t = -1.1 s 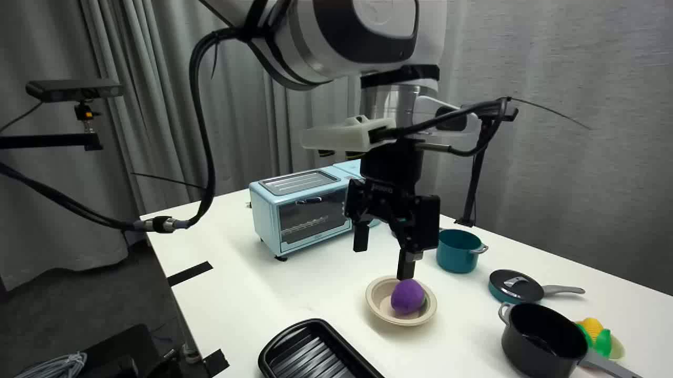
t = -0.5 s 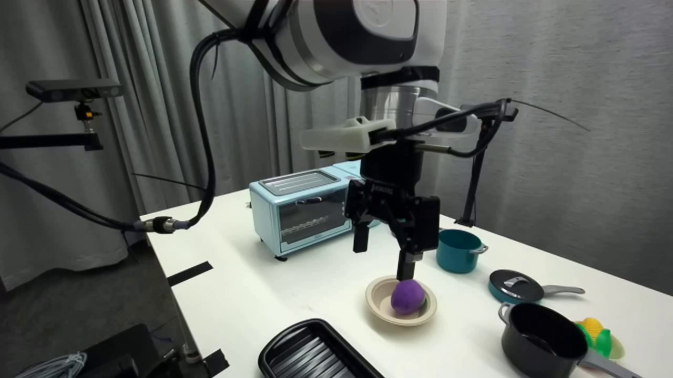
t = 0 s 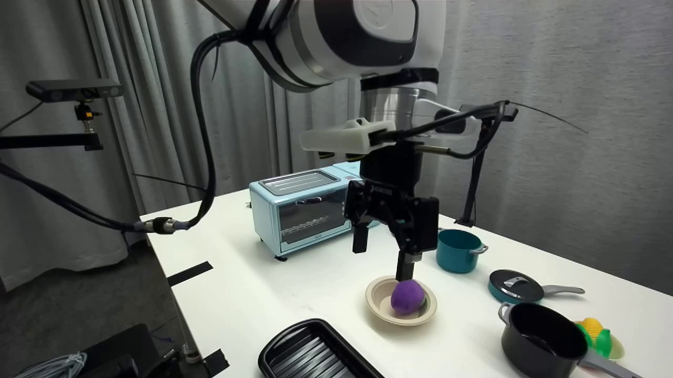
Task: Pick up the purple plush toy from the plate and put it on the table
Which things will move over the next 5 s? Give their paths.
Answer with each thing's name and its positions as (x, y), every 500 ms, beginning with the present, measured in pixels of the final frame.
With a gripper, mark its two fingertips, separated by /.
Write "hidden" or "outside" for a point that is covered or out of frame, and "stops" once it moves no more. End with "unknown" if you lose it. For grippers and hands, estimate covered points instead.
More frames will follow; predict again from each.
purple plush toy: (408, 296) (408, 296) (408, 296) (408, 296) (408, 296) (405, 293) (408, 287) (419, 267) (435, 266) (449, 288) (450, 342)
gripper: (405, 279)/(363, 254) (398, 265)/(362, 246) (400, 262)/(371, 245) (409, 275)/(382, 258) (410, 290)/(385, 273) (411, 298)/(389, 282) (412, 295)/(402, 288) (420, 273)/(414, 269) (438, 256)/(431, 251) (455, 295)/(447, 289) (451, 352)/(443, 343)

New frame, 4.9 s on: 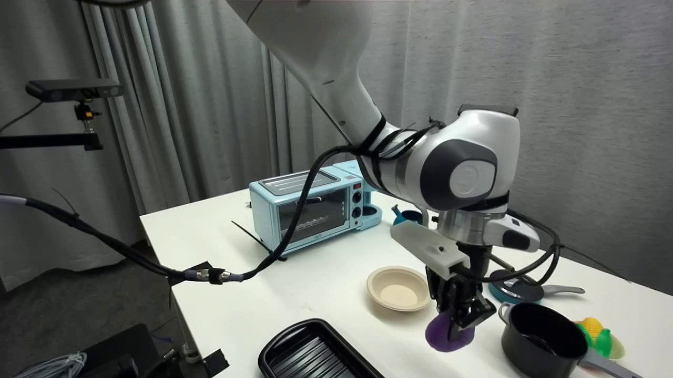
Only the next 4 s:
purple plush toy: (449, 331) (453, 373) hidden hidden hidden hidden hidden hidden hidden
gripper: (453, 339)/(444, 330) outside/(448, 376) outside outside outside outside/(461, 354) (515, 363)/(463, 323) (510, 355)/(458, 315) (509, 355)/(457, 316)

